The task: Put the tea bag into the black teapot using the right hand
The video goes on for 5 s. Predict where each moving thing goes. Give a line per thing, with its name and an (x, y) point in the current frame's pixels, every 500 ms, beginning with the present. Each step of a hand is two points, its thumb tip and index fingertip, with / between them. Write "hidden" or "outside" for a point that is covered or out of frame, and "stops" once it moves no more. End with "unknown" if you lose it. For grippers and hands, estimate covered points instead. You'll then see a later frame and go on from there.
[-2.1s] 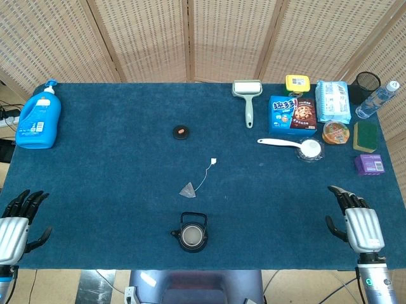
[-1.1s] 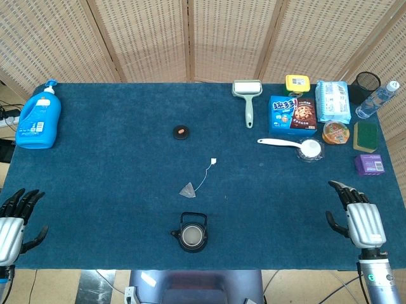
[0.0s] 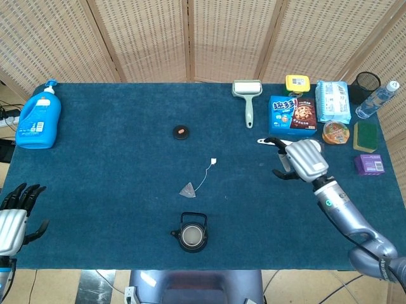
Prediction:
left robot hand: (48, 220)/(46, 187) (47, 218)/(44, 185) (44, 217)/(41, 184) (42, 217)/(38, 185) (39, 218)/(35, 185) (37, 219)/(32, 186) (35, 219)/(30, 186) (34, 219)/(29, 187) (33, 219)/(27, 187) (31, 219)/(25, 187) (30, 219)/(23, 187)
right robot hand: (273, 170)/(265, 141) (253, 160)/(246, 142) (239, 158)/(233, 146) (230, 162)/(224, 153) (223, 165)/(217, 156) (218, 165)/(213, 157) (217, 164)/(212, 158) (217, 164)/(213, 158) (216, 163)/(212, 158) stops

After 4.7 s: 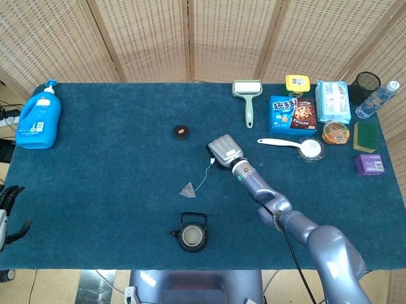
pyramid tea bag: (188, 191) (188, 191) (188, 191) (188, 191) (188, 191) (199, 185) (217, 182) (221, 197) (215, 212) (204, 230) (204, 238)
left robot hand: (30, 219)/(24, 187) (29, 220)/(23, 187) (28, 220)/(21, 187) (27, 220)/(20, 187) (30, 220)/(23, 187) (35, 220)/(30, 187) (35, 218)/(30, 185) (30, 215)/(24, 182) (27, 215)/(19, 181) (24, 217)/(15, 183) (20, 219)/(11, 186)
right robot hand: (215, 161)/(213, 158) (213, 161)/(211, 159) (211, 161)/(209, 159) (212, 161)/(210, 159) (215, 160)/(213, 158) (223, 161)/(221, 158) (231, 166)/(229, 163) (228, 179)/(226, 176) (224, 203)/(221, 200) (222, 220)/(220, 218) (217, 229)/(214, 227)

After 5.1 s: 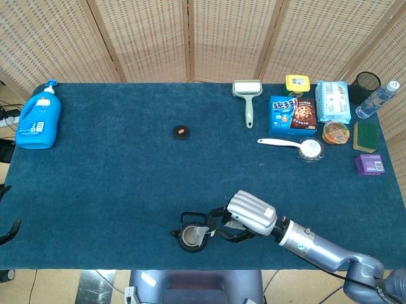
left robot hand: (20, 219)/(11, 186) (16, 221)/(6, 188) (16, 222)/(7, 189) (29, 225)/(23, 191) (37, 225)/(33, 191) stops
right robot hand: (216, 231)/(213, 229) (210, 232)/(207, 231) (206, 235)/(203, 233) (208, 239)/(204, 237) (213, 244)/(202, 236) (217, 247)/(198, 234) (218, 245)/(196, 236) (216, 244)/(194, 234) (213, 244)/(190, 234) (213, 245)/(191, 235) (214, 246)/(193, 236)

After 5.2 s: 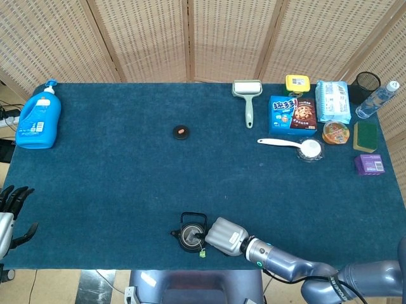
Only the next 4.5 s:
left robot hand: (37, 223)/(34, 189) (37, 222)/(34, 189) (38, 222)/(35, 188) (38, 222)/(35, 188) (38, 222)/(35, 189) (37, 223)/(33, 188) (40, 221)/(37, 187) (47, 220)/(45, 187) (51, 219)/(49, 185) (51, 217)/(48, 183)
right robot hand: (214, 247)/(194, 236) (214, 244)/(195, 232) (216, 245)/(197, 233) (217, 246)/(197, 234) (217, 249)/(197, 237) (216, 249)/(196, 237) (220, 247)/(198, 233) (231, 240)/(209, 224) (253, 212)/(235, 196) (284, 189)/(270, 170)

